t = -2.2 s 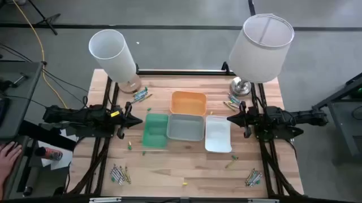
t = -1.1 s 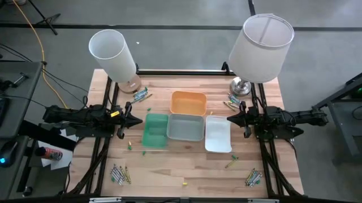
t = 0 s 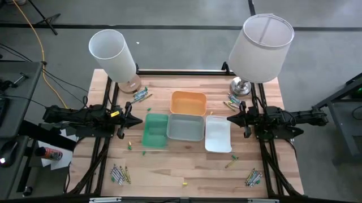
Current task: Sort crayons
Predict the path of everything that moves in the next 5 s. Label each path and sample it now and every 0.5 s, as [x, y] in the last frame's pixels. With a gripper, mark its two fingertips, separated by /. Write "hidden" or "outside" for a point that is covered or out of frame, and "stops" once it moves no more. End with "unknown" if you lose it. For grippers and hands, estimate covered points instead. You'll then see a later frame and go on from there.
robot's right gripper: [227, 119]/[227, 119] [227, 119]/[227, 119] [227, 119]/[227, 119] [227, 119]/[227, 119] [229, 116]/[229, 116] [228, 103]/[228, 102] [230, 100]/[234, 98] [231, 102]/[235, 100] [230, 106]/[234, 104] [231, 106]/[235, 105] [231, 109]/[235, 107]

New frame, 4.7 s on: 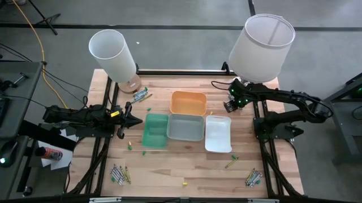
green crayon: hidden [229, 106] [229, 105] [230, 101] [228, 96] [208, 98] [199, 107] [195, 108] [191, 110] [187, 112] [181, 115]
robot's left gripper: [142, 122]/[142, 122] [142, 122]/[142, 122] [142, 122]/[142, 122] [142, 122]/[142, 122] [142, 122]/[142, 122] [142, 122]/[142, 122] [141, 118]/[141, 118] [146, 111]/[146, 111] [164, 111]/[165, 114] [179, 115]/[179, 121] [179, 115]/[179, 121]
robot's right gripper: [231, 108]/[235, 106] [232, 111]/[235, 109] [234, 111]/[234, 110] [234, 110]/[234, 110] [227, 102]/[227, 102] [208, 102]/[208, 102] [199, 109]/[199, 108] [193, 108]/[193, 108] [191, 109]/[191, 109] [187, 116]/[187, 115] [176, 122]/[176, 122]

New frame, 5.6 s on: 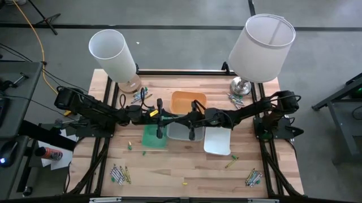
green crayon: [175, 118] [173, 115] [158, 117] [157, 123] [161, 129] [165, 135] stops
robot's left gripper: [179, 117]/[179, 119] [177, 115]/[177, 115] [157, 118]/[157, 118] [156, 129]/[157, 130] [157, 125]/[158, 128] [148, 98]/[150, 100] [145, 96]/[148, 98] [144, 97]/[146, 99] [144, 99]/[147, 100] [144, 99]/[144, 99] [153, 94]/[153, 94]
robot's right gripper: [176, 120]/[176, 120] [178, 117]/[179, 112] [192, 106]/[198, 100] [191, 105]/[196, 99] [190, 107]/[194, 100] stops

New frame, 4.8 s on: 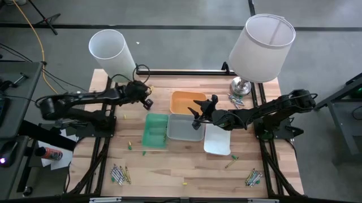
green crayon: hidden hidden hidden [155, 120] [157, 128] [159, 125] [159, 121] stops
robot's left gripper: [148, 94]/[148, 94] [159, 108]/[159, 108] [158, 115]/[158, 115] [158, 123]/[158, 123] [154, 130]/[154, 131] [158, 125]/[157, 131] [159, 115]/[159, 122] stops
robot's right gripper: [189, 107]/[193, 101] [187, 105]/[192, 99] [183, 113]/[186, 106] [183, 116]/[186, 109] [183, 116]/[186, 108] [183, 116]/[186, 109] [182, 120]/[184, 113] [192, 124]/[194, 117] [221, 162]/[223, 155] [234, 172]/[233, 164] [231, 169]/[230, 161]

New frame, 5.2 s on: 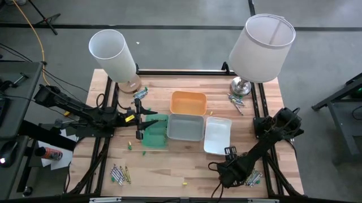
green crayon: hidden hidden hidden hidden hidden hidden hidden hidden [207, 156] [187, 137] [172, 123]
robot's right gripper: [231, 169]/[229, 162] [233, 168]/[232, 161] [234, 170]/[236, 162] [231, 168]/[233, 161] [230, 167]/[231, 160] [231, 167]/[231, 164] [232, 169]/[232, 169] [229, 165]/[229, 165] [207, 154]/[207, 154] [187, 133]/[187, 133] [168, 123]/[168, 123]

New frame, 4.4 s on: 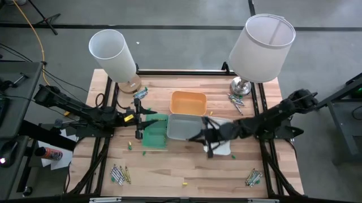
green crayon: [191, 140] [174, 125] [165, 118] [165, 120] [161, 124] [159, 133] [158, 139] stops
robot's left gripper: [157, 114]/[158, 120] [156, 112]/[157, 119] [150, 115]/[150, 123] [151, 114]/[150, 122] [151, 113]/[151, 120] [151, 114]/[151, 121] [152, 115]/[152, 122] [153, 117]/[153, 124] [153, 118]/[153, 125] [157, 133]/[156, 140] [138, 158]/[134, 163]
robot's right gripper: [189, 139]/[189, 139] [172, 124]/[172, 124] [163, 118]/[163, 118] [163, 120]/[163, 120] [159, 124]/[159, 124] [158, 125]/[159, 119] [163, 125]/[164, 116] [166, 123]/[167, 114] [178, 116]/[181, 107] [190, 119]/[192, 110] [190, 120]/[192, 110]

